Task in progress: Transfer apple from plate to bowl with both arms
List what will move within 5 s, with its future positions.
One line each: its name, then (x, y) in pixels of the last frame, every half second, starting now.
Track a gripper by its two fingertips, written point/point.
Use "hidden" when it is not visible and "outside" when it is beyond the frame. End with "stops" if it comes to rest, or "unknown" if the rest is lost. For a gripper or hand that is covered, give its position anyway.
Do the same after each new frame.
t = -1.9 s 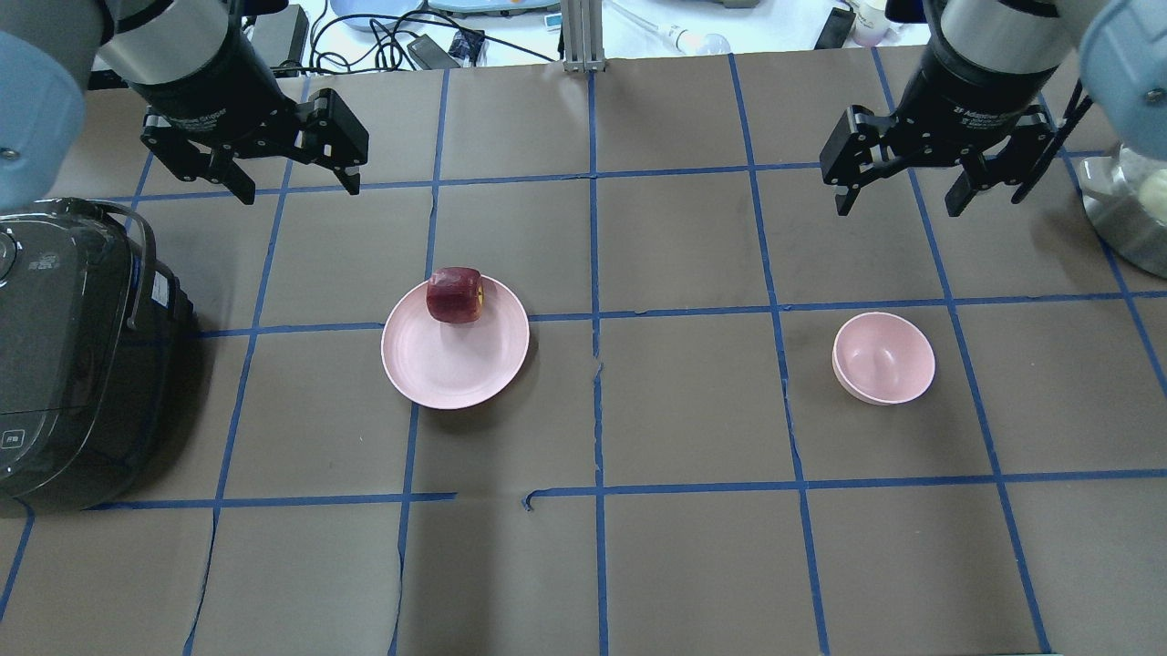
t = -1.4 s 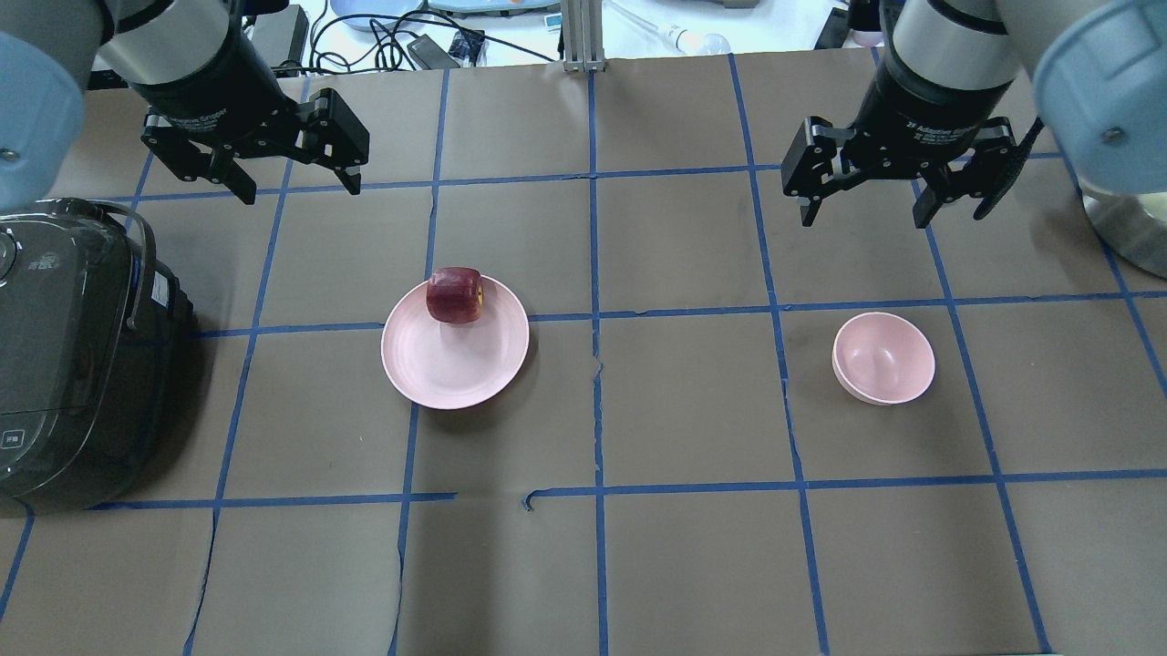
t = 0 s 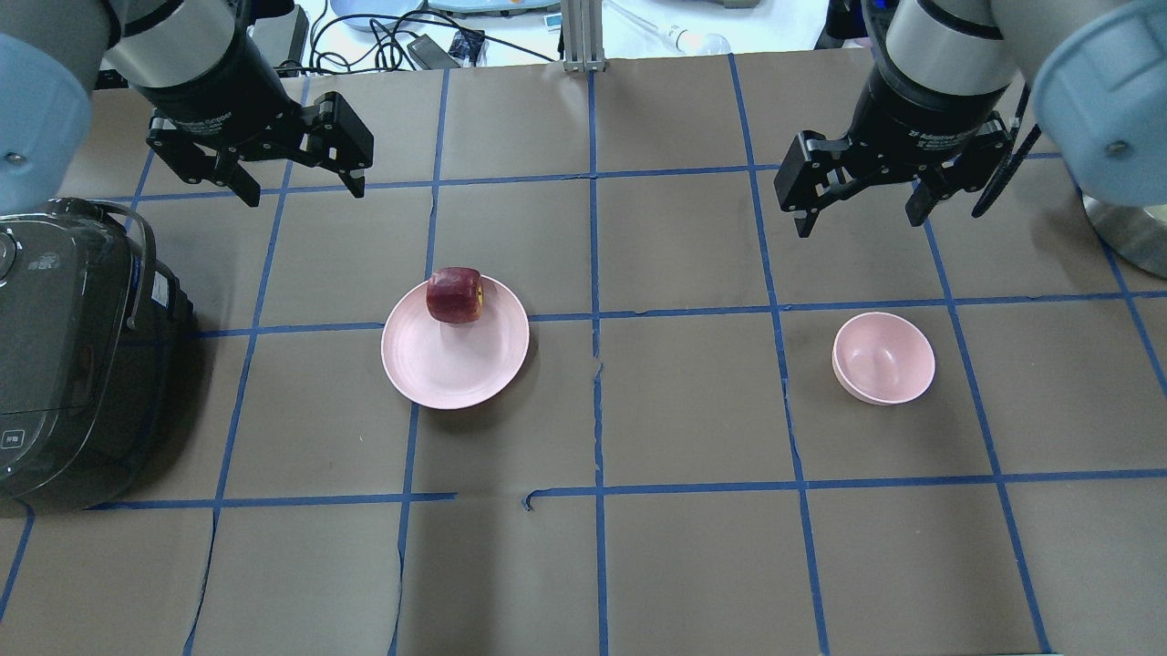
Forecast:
small pink bowl: (882, 357) (882, 357) (882, 357) (882, 357) (882, 357) (882, 357) (882, 357) (881, 356) (879, 355) (869, 353) (775, 342)
robot's left gripper: (263, 199)/(358, 189) (263, 200)/(359, 191) (263, 201)/(359, 191) (264, 202)/(359, 192) (280, 210)/(372, 202) (339, 230)/(415, 226) (383, 251)/(451, 248) (408, 268)/(473, 265) (417, 283)/(480, 279) (425, 295)/(484, 292) (430, 293)/(477, 291)
robot's right gripper: (806, 229)/(908, 219) (806, 233)/(908, 222) (807, 233)/(910, 223) (807, 238)/(910, 231) (845, 227)/(941, 218) (915, 246)/(1001, 246) (914, 298)/(983, 292) (896, 341)/(951, 339) (906, 362)/(923, 362) (913, 359)/(916, 360) (824, 348)/(827, 348)

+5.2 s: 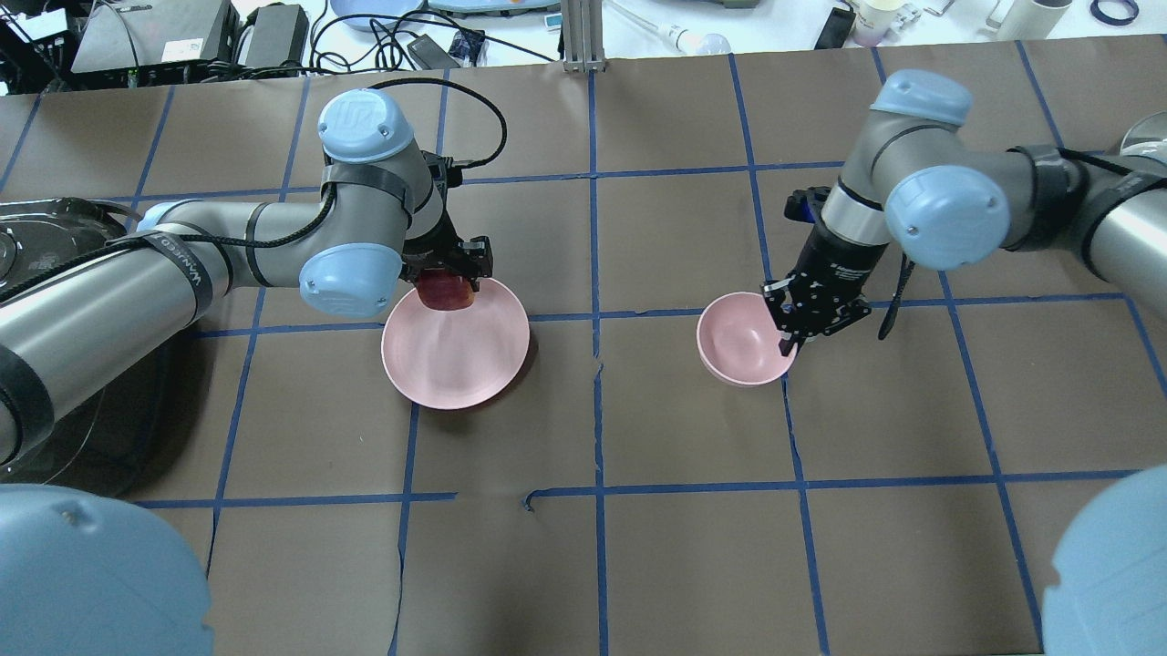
red apple: (445, 284) (432, 276) (477, 283) (529, 292) (581, 307) (633, 334) (684, 361) stops
small pink bowl: (746, 339) (695, 354) stops
robot's left gripper: (426, 287)/(474, 285) (413, 278)/(463, 277) (429, 268)/(481, 265) (506, 289)/(560, 283) (604, 321)/(658, 309) (649, 346)/(699, 331) (652, 355)/(709, 340) (630, 340)/(698, 325) (506, 306)/(575, 300) (368, 235)/(447, 233) (305, 170)/(395, 171)
robot's right gripper: (786, 350)/(789, 350) (731, 365)/(735, 365) (721, 364)/(766, 370) (779, 266)/(858, 268) (820, 218)/(913, 218) (857, 204)/(957, 198) (856, 202)/(958, 196) (820, 218)/(921, 213) (805, 230)/(905, 223) stops

